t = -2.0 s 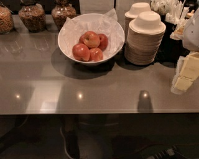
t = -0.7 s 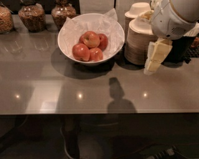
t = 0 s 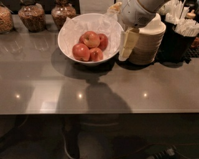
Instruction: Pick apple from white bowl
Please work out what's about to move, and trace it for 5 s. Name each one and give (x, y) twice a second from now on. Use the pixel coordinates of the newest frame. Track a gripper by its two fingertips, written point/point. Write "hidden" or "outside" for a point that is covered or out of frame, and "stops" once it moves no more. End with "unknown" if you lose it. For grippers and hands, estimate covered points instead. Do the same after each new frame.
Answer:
robot gripper: (122, 60)/(108, 11) (112, 53)/(93, 9) (106, 51)/(84, 11) (103, 51)/(79, 14) (104, 54)/(81, 18) (105, 57)/(83, 22) (105, 57)/(83, 27) (104, 56)/(81, 33) (102, 53)/(81, 34) (100, 52)/(78, 34) (100, 52)/(76, 34)

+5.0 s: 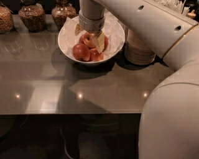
robot gripper: (100, 52)/(76, 34) (102, 50)/(77, 31) (101, 47)/(80, 30) (100, 46)/(82, 30) (99, 47)/(81, 31) (99, 48)/(80, 32) (98, 48)/(80, 33) (97, 47)/(79, 33) (96, 48)/(78, 33) (97, 47)/(79, 33) (97, 47)/(81, 34)

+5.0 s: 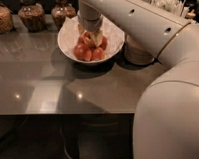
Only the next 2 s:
red-yellow apple: (91, 39) (92, 39) (92, 39) (102, 35) (120, 30)
robot gripper: (97, 47)/(81, 34) (97, 47)/(82, 34) (98, 47)/(83, 34) (106, 44)/(94, 29) (122, 40)/(114, 22)

